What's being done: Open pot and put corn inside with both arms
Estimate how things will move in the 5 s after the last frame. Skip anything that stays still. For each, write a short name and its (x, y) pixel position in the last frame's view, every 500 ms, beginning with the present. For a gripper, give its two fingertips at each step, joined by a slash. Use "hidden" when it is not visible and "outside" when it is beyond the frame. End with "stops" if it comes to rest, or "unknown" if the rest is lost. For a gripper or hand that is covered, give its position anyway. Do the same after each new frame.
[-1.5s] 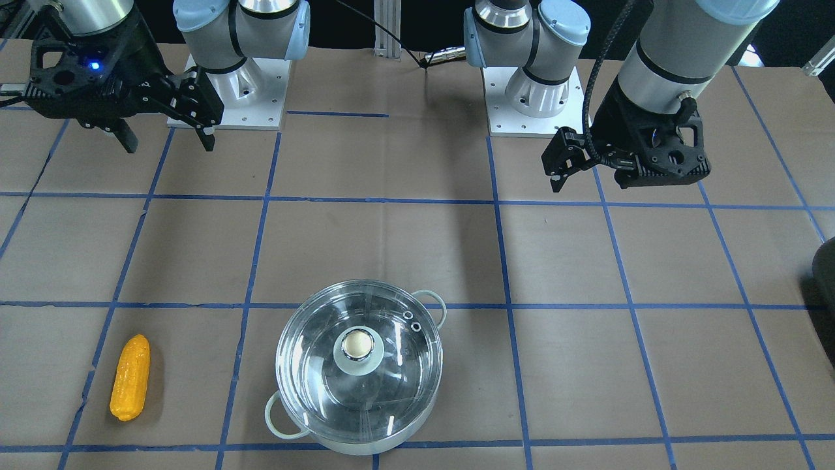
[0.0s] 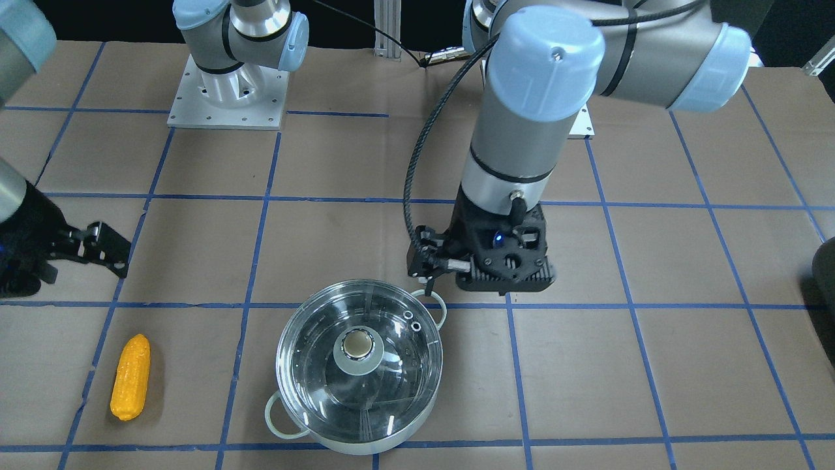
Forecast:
yellow corn cob: (130, 377) (129, 377) (127, 377) (128, 375) (160, 340) (192, 305) (251, 322) (321, 358) (363, 379) stops
glass pot lid: (359, 359) (359, 359) (359, 359) (364, 359) (442, 360) (519, 360) (561, 365) (589, 372) (605, 377) (600, 379) (595, 381)
robot's left gripper: (497, 289)/(430, 290) (423, 334)/(357, 340) (391, 342)/(328, 350) (381, 341)/(325, 348) (371, 336)/(337, 339) (506, 331)/(469, 331) (614, 350)/(584, 349) (623, 363)/(595, 362) (624, 362)/(596, 362) (642, 356)/(591, 357) (634, 283)/(578, 286)
robot's right gripper: (126, 277)/(60, 283) (140, 372)/(81, 378) (155, 381)/(107, 386) (139, 380)/(116, 383) (114, 321)/(87, 322) (183, 293)/(155, 295) (330, 334)/(304, 336) (372, 359)/(348, 360) (376, 372)/(353, 374) (380, 372)/(348, 375) (360, 321)/(298, 324)

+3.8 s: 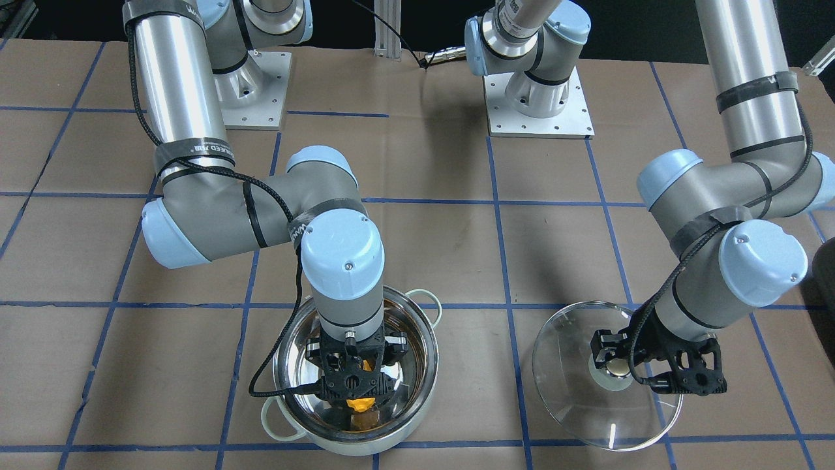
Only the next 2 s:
robot's left gripper: (624, 362)/(597, 362) (638, 360)/(590, 360) (641, 322)/(587, 326) (616, 239)/(557, 240) (595, 223)/(534, 220)
robot's right gripper: (375, 369)/(352, 371) (377, 375)/(353, 377) (378, 349)/(327, 353) (292, 259)/(228, 256) (260, 181)/(202, 178)

